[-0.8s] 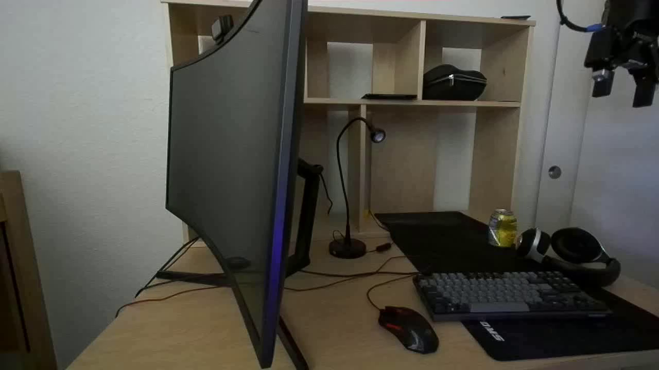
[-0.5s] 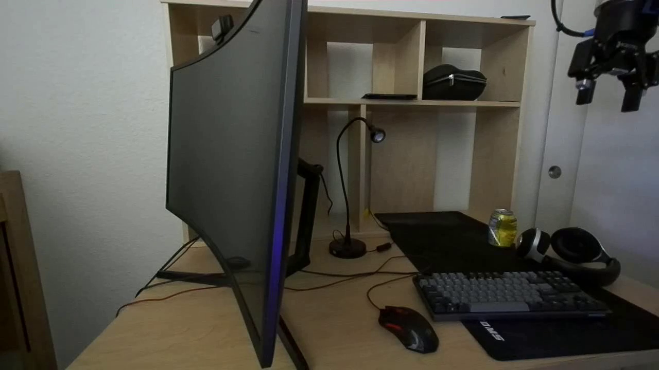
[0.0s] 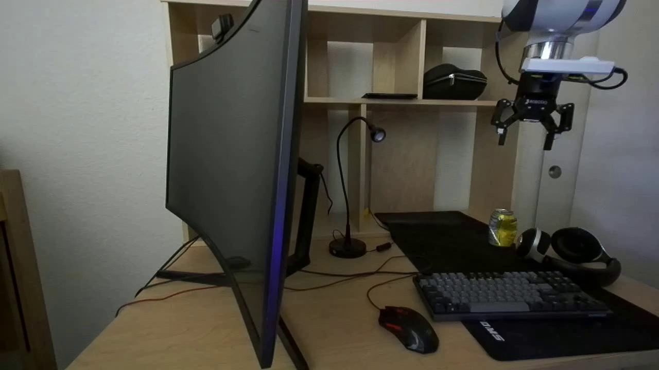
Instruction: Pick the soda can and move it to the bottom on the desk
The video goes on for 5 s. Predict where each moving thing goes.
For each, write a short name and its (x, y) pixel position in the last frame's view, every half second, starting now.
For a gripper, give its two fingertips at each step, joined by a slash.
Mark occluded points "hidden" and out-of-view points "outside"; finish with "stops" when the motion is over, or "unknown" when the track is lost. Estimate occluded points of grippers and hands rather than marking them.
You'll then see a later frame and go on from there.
yellow soda can: (502, 228) (502, 228) (502, 228) (502, 228) (502, 228) (502, 228) (502, 228) (502, 228) (502, 228) (502, 227) (522, 206)
gripper: (545, 150)/(504, 146) (541, 157)/(500, 153) (547, 172)/(510, 166) (531, 188)/(501, 182) (519, 198)/(497, 190) (515, 215)/(501, 206) (513, 217)/(502, 208) (511, 221)/(501, 210) (510, 227)/(499, 217) (507, 226)/(500, 219) (522, 209)/(512, 203)

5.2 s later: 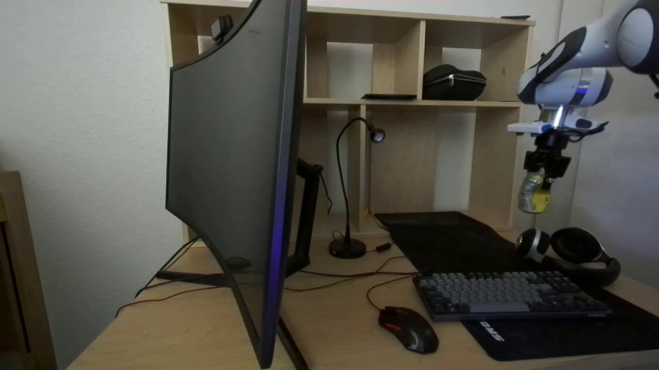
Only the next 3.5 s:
yellow soda can: (534, 193) (602, 180) (658, 214) (658, 231) (658, 275) (658, 285) (656, 279) (648, 277)
gripper: (544, 191)/(530, 186) (624, 175)/(593, 173) outside/(649, 205) outside/(643, 220) outside/(651, 262) outside/(658, 271) outside/(646, 263) outside/(630, 260)

